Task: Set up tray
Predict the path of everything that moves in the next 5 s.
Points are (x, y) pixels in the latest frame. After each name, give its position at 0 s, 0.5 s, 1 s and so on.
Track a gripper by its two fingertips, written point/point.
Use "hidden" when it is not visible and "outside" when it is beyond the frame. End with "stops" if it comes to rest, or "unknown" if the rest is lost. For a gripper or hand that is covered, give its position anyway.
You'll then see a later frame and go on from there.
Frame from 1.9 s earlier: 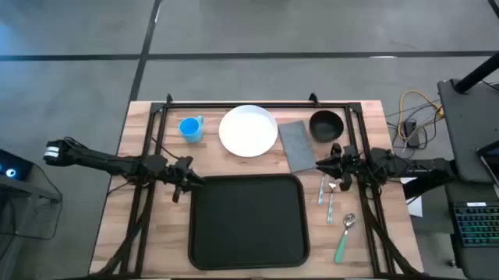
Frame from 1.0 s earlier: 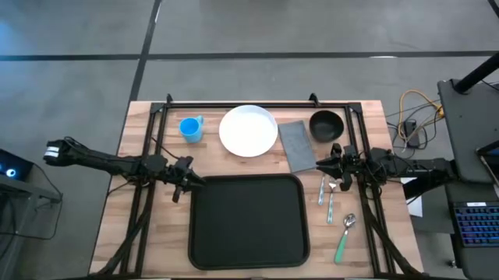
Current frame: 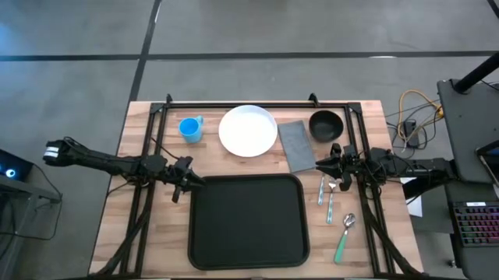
robot's left gripper: (206, 184)/(205, 187) (206, 184)/(205, 187) (206, 184)/(205, 187) (206, 183)/(205, 187) (207, 162)/(207, 162) (197, 137)/(197, 136) (188, 130)/(191, 132) (188, 118)/(197, 122) (192, 125)/(199, 130) (192, 135)/(196, 139) (194, 139)/(194, 139)
robot's right gripper: (316, 167)/(315, 164) (314, 161)/(314, 160) (311, 155)/(311, 156) (312, 143)/(312, 145) (310, 144)/(310, 145) (309, 145)/(309, 146) stops

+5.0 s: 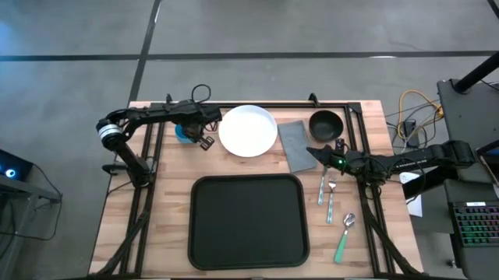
blue mug: (186, 131) (186, 144) (194, 173) (202, 194) stops
robot's left gripper: (194, 139)/(194, 139) (199, 149)/(199, 149) (205, 180)/(205, 180) (215, 197)/(215, 197) (214, 198)/(215, 198) (215, 196)/(222, 196) (220, 185)/(226, 186) (221, 165)/(227, 166) (211, 163)/(216, 163) (202, 163)/(205, 164) (195, 151)/(198, 153)
robot's right gripper: (307, 148)/(308, 149) (309, 150)/(309, 152) (308, 153)/(308, 155) (304, 162)/(305, 163) (304, 165)/(305, 166) (304, 165)/(305, 166) (304, 165)/(305, 166) (296, 167)/(297, 166) (283, 162)/(286, 162) (277, 149)/(280, 148) (266, 143)/(268, 141)

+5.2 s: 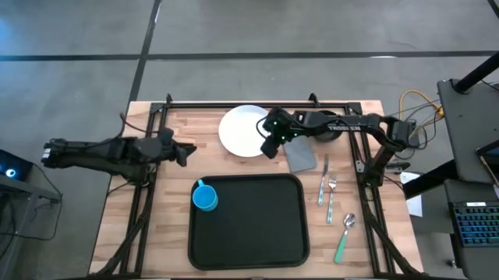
robot's right gripper: (264, 143)/(266, 140) (269, 151)/(268, 147) (268, 157)/(266, 149) (261, 159)/(259, 151) (259, 157)/(258, 153) (256, 151)/(256, 146) (271, 117)/(278, 113) (267, 116)/(274, 113) (265, 115)/(270, 112) (268, 117)/(269, 117) (267, 116)/(267, 116)

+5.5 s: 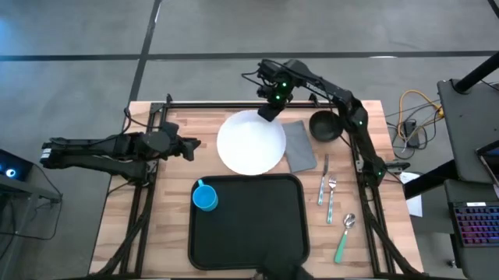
white plate: (251, 142) (260, 190) (249, 218) (246, 228) stops
black bowl: (326, 126) (326, 126) (326, 126) (326, 126) (326, 126) (326, 126) (326, 126) (326, 126) (320, 126) (313, 126) (301, 136)
robot's left gripper: (197, 140)/(201, 141) (198, 143)/(201, 145) (194, 146)/(197, 149) (195, 149)/(198, 151) stops
robot's right gripper: (269, 121)/(269, 121) (271, 161)/(271, 161) (258, 189)/(258, 189) (257, 199)/(257, 199) (259, 201)/(260, 199) (267, 181)/(271, 175) (298, 137)/(305, 133) (309, 135)/(315, 131) (308, 141)/(314, 137) (311, 137)/(311, 137) (293, 150)/(293, 150)

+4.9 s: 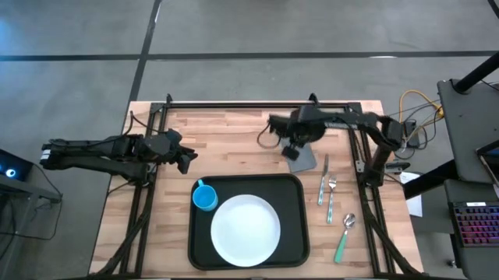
black bowl: (308, 126) (274, 177) (253, 200) (252, 208) (250, 216) (249, 225) (246, 226) stops
robot's left gripper: (195, 152)/(198, 154) (195, 151)/(198, 154) (195, 152)/(198, 155) (196, 159)/(199, 161) (196, 163)/(199, 165) stops
robot's right gripper: (299, 142)/(299, 142) (283, 196)/(283, 196) (269, 214)/(269, 214) (267, 229)/(267, 229) (260, 240)/(260, 240) (260, 241)/(260, 241) (258, 239)/(256, 235) (255, 239)/(253, 232) (268, 220)/(269, 215) (247, 233)/(249, 230) (264, 184)/(267, 182)

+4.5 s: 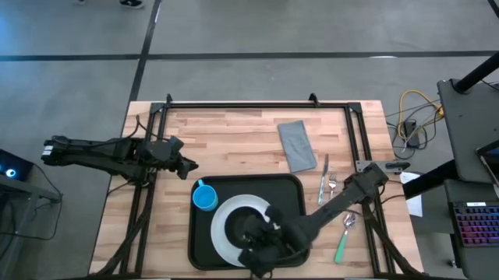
robot's left gripper: (196, 164)/(198, 166) (196, 164)/(199, 166) (196, 164)/(199, 166) (196, 165)/(199, 167) (201, 166)/(204, 168) (214, 162)/(216, 165) (219, 142)/(221, 143) (217, 131)/(219, 131) (217, 130)/(219, 131) (228, 138)/(231, 139) (251, 139)/(254, 142)
robot's right gripper: (247, 233)/(249, 230) (264, 184)/(267, 182) (209, 233)/(209, 229) (247, 178)/(249, 176) (280, 153)/(281, 152) (294, 143)/(299, 142) (306, 153)/(316, 151) (303, 159)/(312, 158) (308, 159)/(313, 159) (306, 155)/(307, 155) (297, 152)/(298, 152)

